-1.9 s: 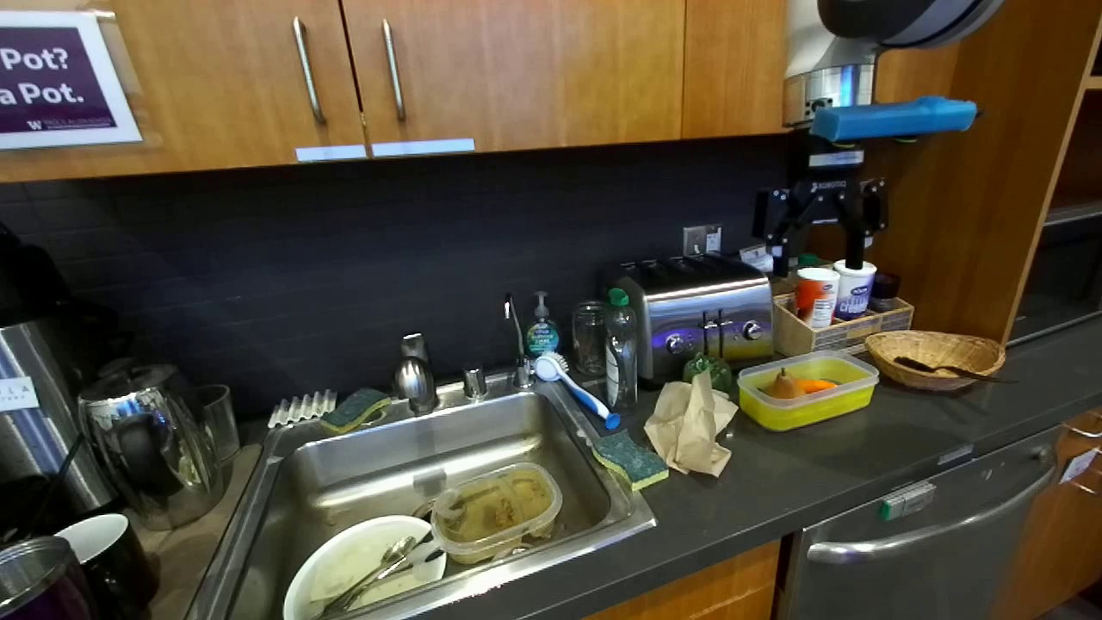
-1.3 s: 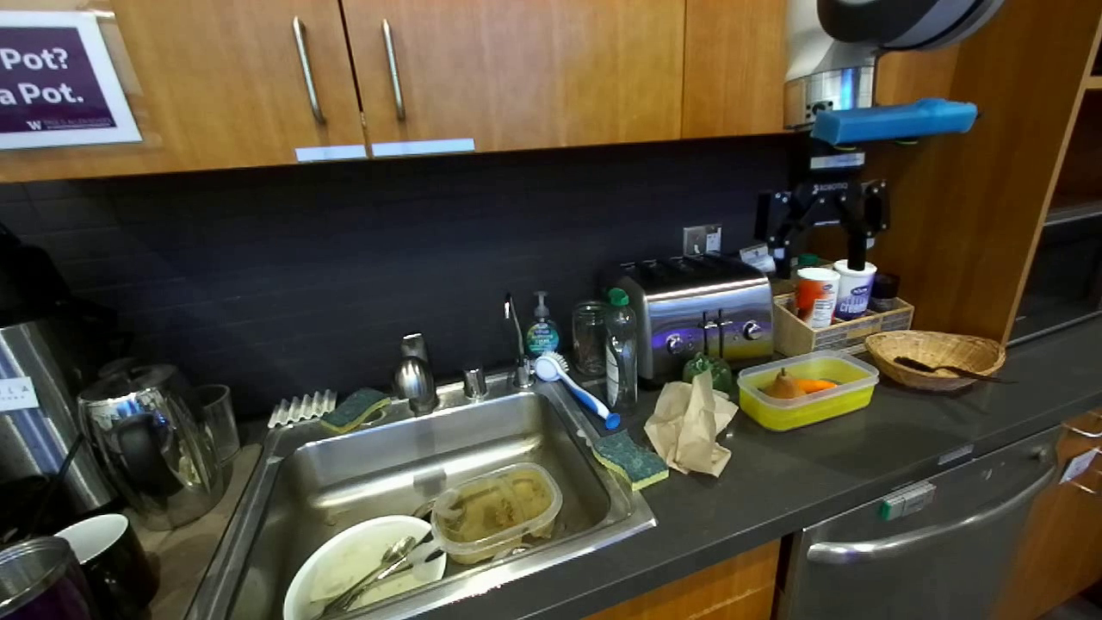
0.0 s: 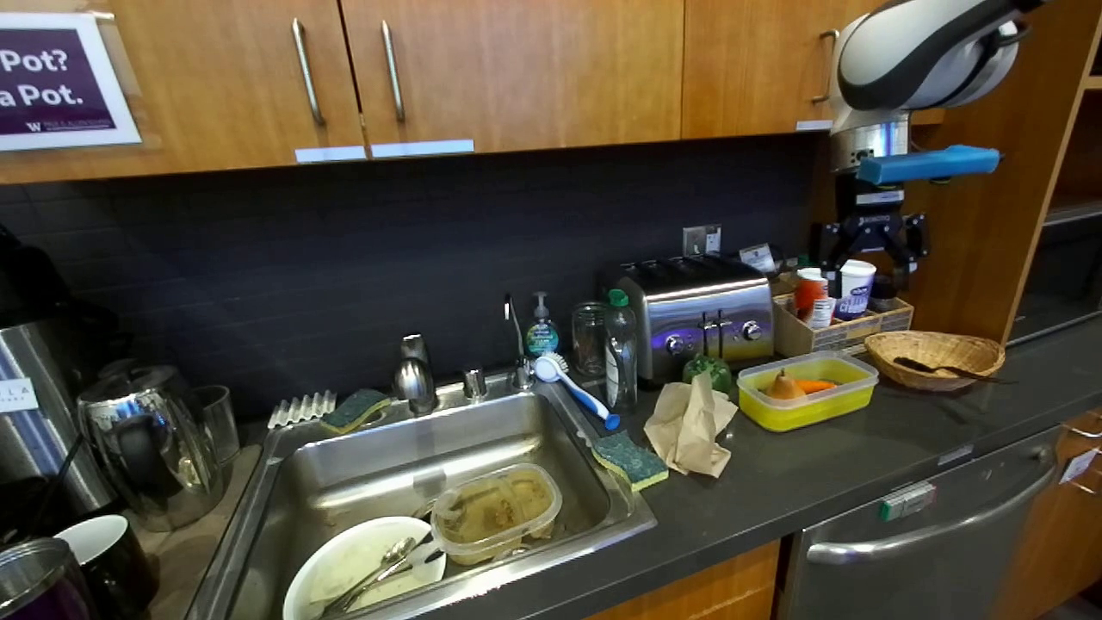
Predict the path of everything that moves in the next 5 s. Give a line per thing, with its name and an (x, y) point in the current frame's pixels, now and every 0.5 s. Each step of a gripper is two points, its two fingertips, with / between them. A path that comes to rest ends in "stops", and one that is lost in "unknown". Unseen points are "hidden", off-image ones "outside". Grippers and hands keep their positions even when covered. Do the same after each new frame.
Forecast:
gripper: (898, 292)/(838, 298) (870, 298)/(815, 303) (866, 303)/(813, 307) (867, 299)/(814, 304) (867, 300)/(814, 305) (861, 302)/(809, 307) (866, 319)/(812, 322) (858, 336)/(806, 333) (845, 351)/(796, 341) (850, 356)/(802, 346) (836, 351)/(790, 341)

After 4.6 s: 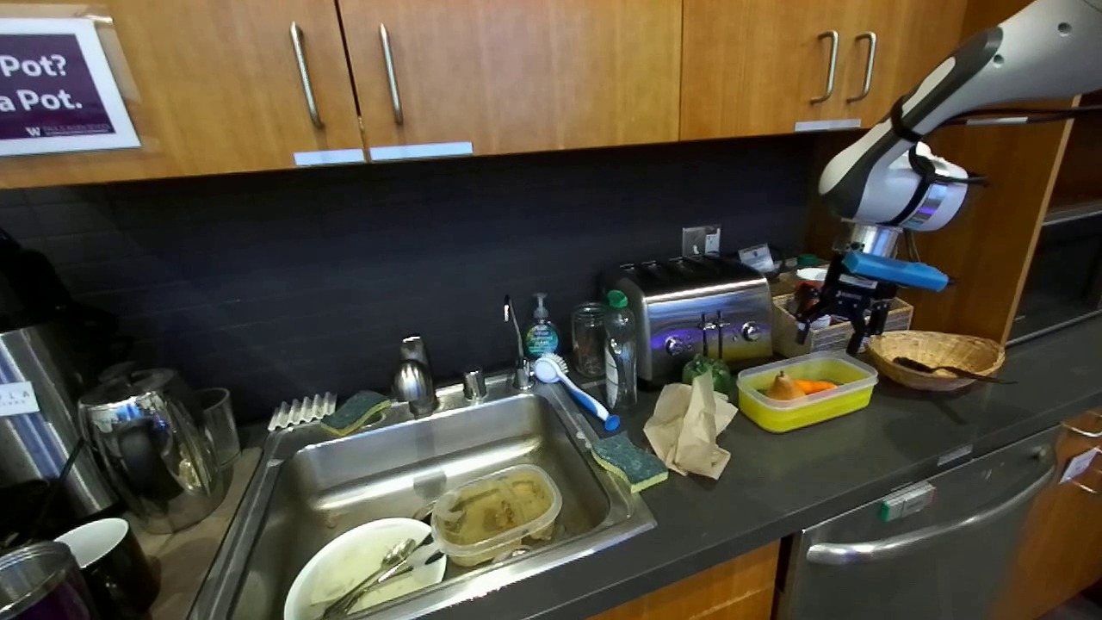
gripper: (848, 355)/(801, 345) (832, 351)/(787, 340) (828, 353)/(782, 342) (832, 368)/(782, 355) (830, 372)/(780, 359) (835, 374)/(784, 361) (837, 374)/(785, 361) (833, 374)/(781, 361) (828, 383)/(776, 371) stops

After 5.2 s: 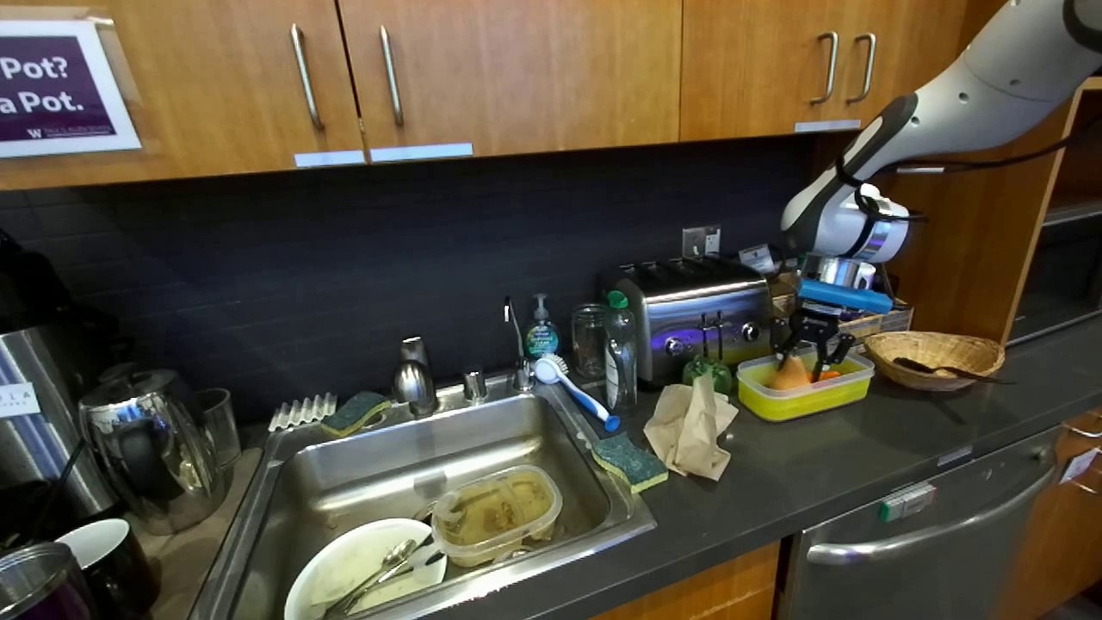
gripper: (812, 382)/(781, 374) (805, 378)/(784, 373) (803, 377)/(784, 372) (804, 377)/(785, 372) (805, 377)/(785, 373) (805, 379)/(786, 374) (806, 381)/(786, 376) (803, 371)/(784, 366) (802, 359)/(782, 353) (805, 357)/(783, 351) (829, 372)/(780, 358)

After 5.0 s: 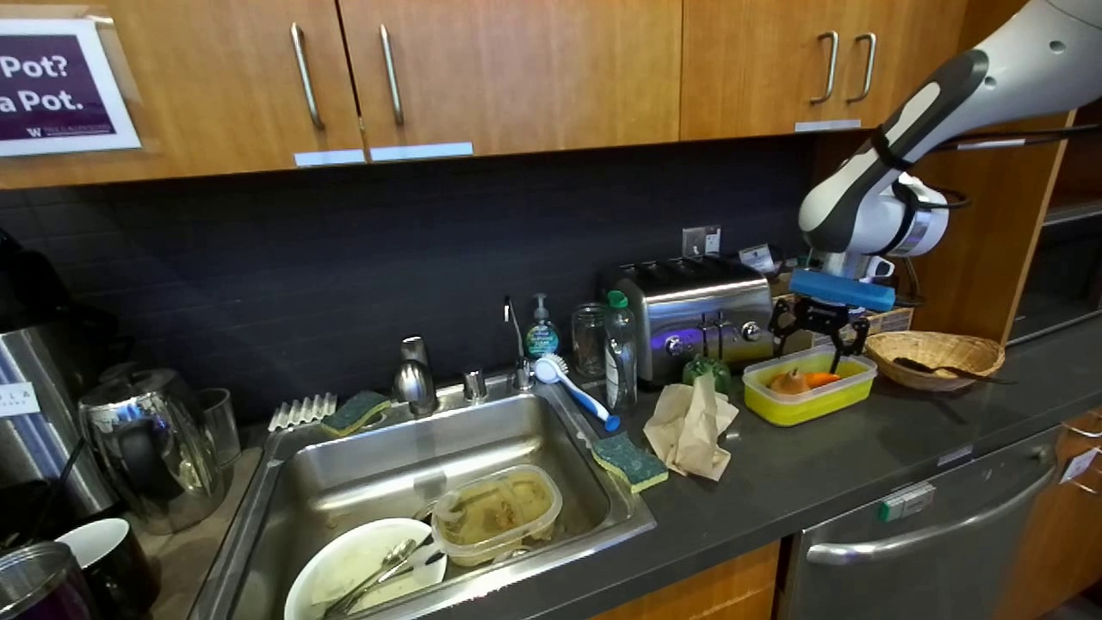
brown pear: (789, 387) (789, 387) (785, 385) (781, 382) (780, 376) (784, 362) (794, 354) (797, 353) (805, 358) (810, 362) (812, 365)
gripper: (829, 372)/(780, 358) (833, 383)/(780, 369) (826, 382)/(775, 369) (825, 380)/(774, 369) (824, 378)/(773, 368) (812, 379)/(775, 372) (804, 379)/(777, 374) (805, 379)/(778, 374) (815, 386)/(787, 381) (821, 390)/(792, 384) (822, 392)/(794, 385)

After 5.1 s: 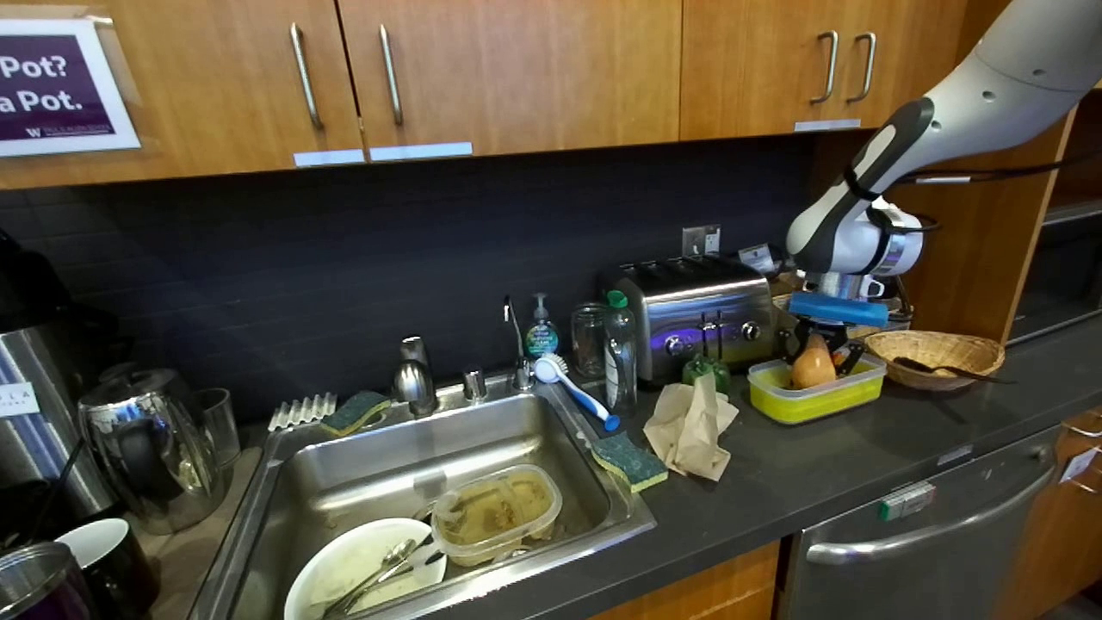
brown pear: (813, 365) (808, 373) (803, 380) stops
gripper: (822, 392)/(794, 385) (821, 394)/(792, 387) (818, 392)/(790, 386) (815, 383)/(787, 376) (815, 379)/(788, 371) (828, 380)/(782, 367) (832, 381)/(780, 366) (834, 386)/(782, 371) (826, 383)/(784, 372) (808, 383)/(796, 379) (801, 381)/(801, 380)

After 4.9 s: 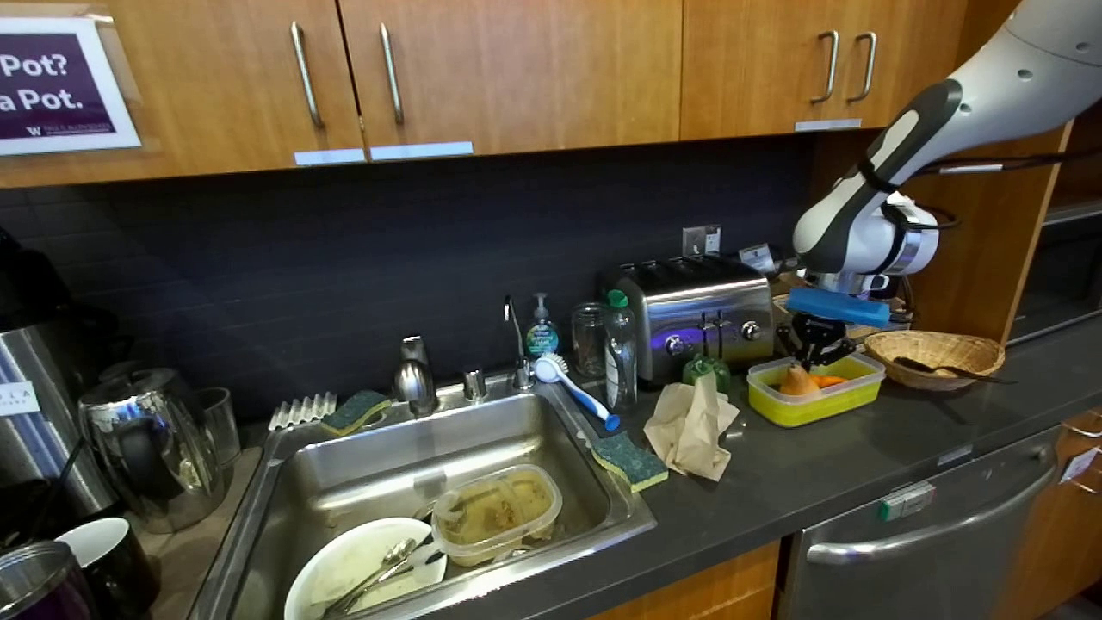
gripper: (801, 381)/(801, 380) (801, 380)/(801, 380) (802, 379)/(802, 379) (805, 369)/(804, 369) (821, 372)/(796, 365) (838, 373)/(787, 360) (841, 380)/(787, 367) (836, 383)/(783, 371) stops

